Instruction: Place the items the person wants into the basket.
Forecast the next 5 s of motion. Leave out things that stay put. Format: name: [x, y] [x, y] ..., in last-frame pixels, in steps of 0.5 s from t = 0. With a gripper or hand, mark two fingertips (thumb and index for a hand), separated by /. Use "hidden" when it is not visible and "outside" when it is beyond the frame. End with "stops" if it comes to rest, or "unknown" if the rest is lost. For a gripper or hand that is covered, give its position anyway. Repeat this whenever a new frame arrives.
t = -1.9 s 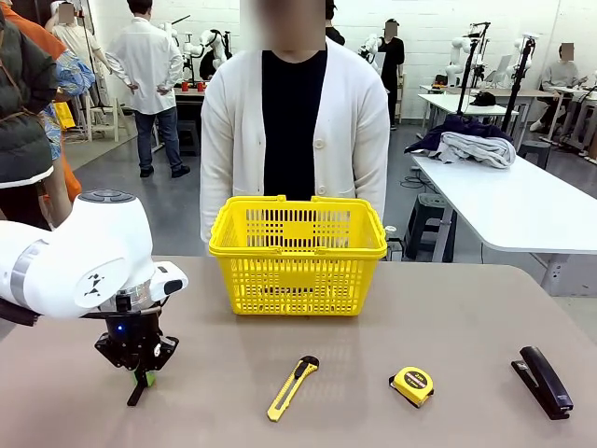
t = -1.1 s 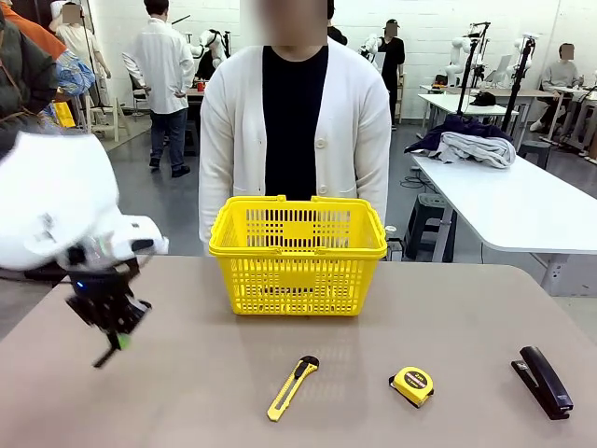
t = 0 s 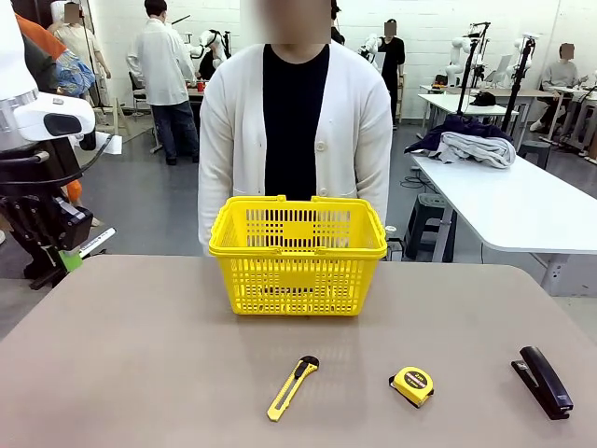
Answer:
white marker with black cap: [74, 259] [86, 245] [223, 174] [279, 191] [284, 211] [278, 230] [278, 236] [279, 239] [281, 264] [283, 268] [282, 289]
robot's left gripper: [74, 267]/[67, 264] [84, 250]/[78, 247] [212, 181]/[212, 177] [278, 197]/[279, 194] [277, 215]/[278, 212] [271, 235]/[272, 232] [271, 242]/[271, 239] [272, 242]/[273, 239] [275, 260]/[275, 257] [277, 264]/[278, 256] [276, 266]/[278, 249]

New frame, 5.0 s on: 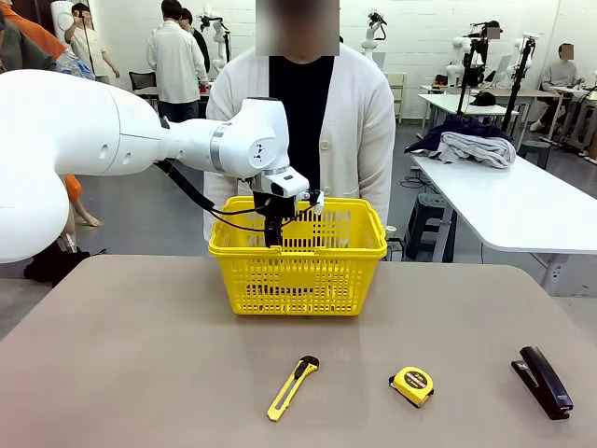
robot's left gripper: [276, 266]/[278, 249] [276, 258]/[278, 238] [240, 214]/[243, 191] [145, 237]/[148, 209] [139, 264]/[138, 238] [141, 265]/[140, 240] [135, 257]/[135, 232] [17, 208]/[35, 181] outside outside outside

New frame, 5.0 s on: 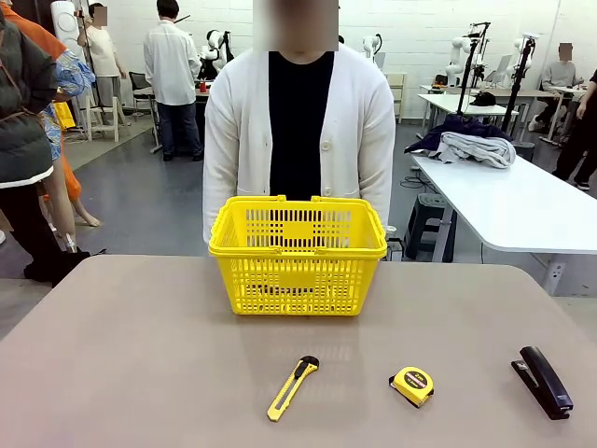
person's hand: outside outside outside [408, 285]/[422, 315] [407, 293]/[421, 328] [406, 302]/[419, 341] [399, 309]/[412, 347] [400, 309]/[413, 348] [401, 310]/[415, 348] [397, 305]/[411, 342] [388, 288]/[399, 315]
robot's right gripper: outside outside outside outside outside outside [530, 282]/[514, 318] [496, 281]/[478, 314] [491, 281]/[473, 313] [491, 281]/[473, 313] [464, 299]/[445, 330]

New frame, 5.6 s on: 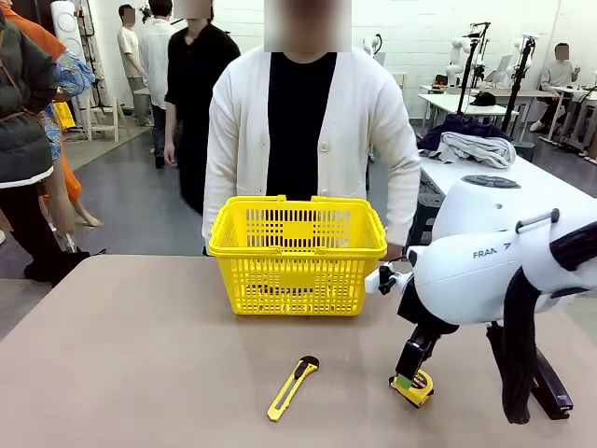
yellow tape measure: [412, 386] [412, 386] [412, 386] [412, 386] [416, 380] [432, 346] [449, 313] [466, 272] [468, 205] [406, 169] [342, 177]
robot's right gripper: [421, 355]/[400, 385] [413, 372]/[393, 404] [418, 371]/[400, 404] [423, 373]/[406, 406] [415, 390]/[412, 397] [413, 391]/[412, 393] [418, 370]/[406, 391] [484, 255]/[474, 277] [476, 194]/[470, 214] [399, 153]/[398, 172] [337, 164]/[339, 180]

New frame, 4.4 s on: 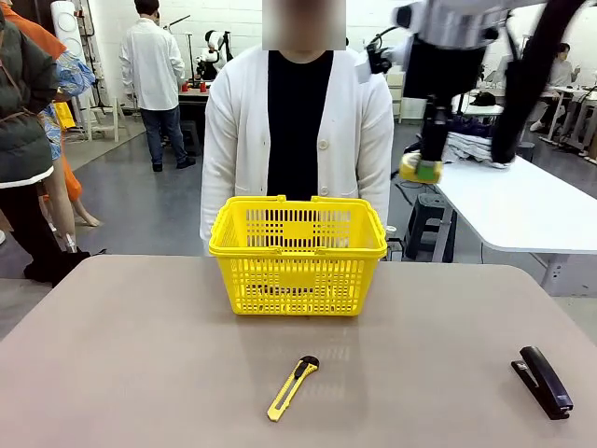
yellow tape measure: [421, 169] [347, 172] [325, 197] [315, 210] [315, 214] [315, 232] [315, 250] [315, 266] [315, 277] [314, 284] [314, 284]
robot's right gripper: [417, 155]/[415, 175] [345, 160]/[346, 177] [317, 194]/[319, 208] [311, 202]/[313, 215] [311, 203]/[313, 216] [315, 222]/[316, 235] [315, 246]/[316, 260] [312, 259]/[312, 272] [311, 257]/[311, 273] [309, 249]/[310, 268] [313, 227]/[314, 245]

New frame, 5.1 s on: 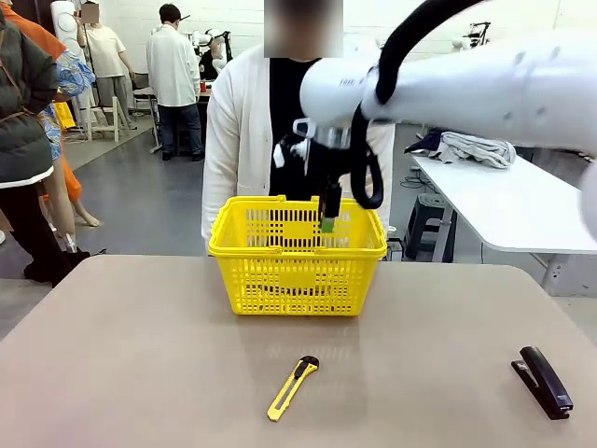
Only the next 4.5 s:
robot's right gripper: [317, 216]/[319, 234] [378, 192]/[380, 214] [457, 247]/[453, 275] [481, 278]/[477, 309] [477, 276]/[474, 307] [497, 262]/[498, 296] outside outside outside outside

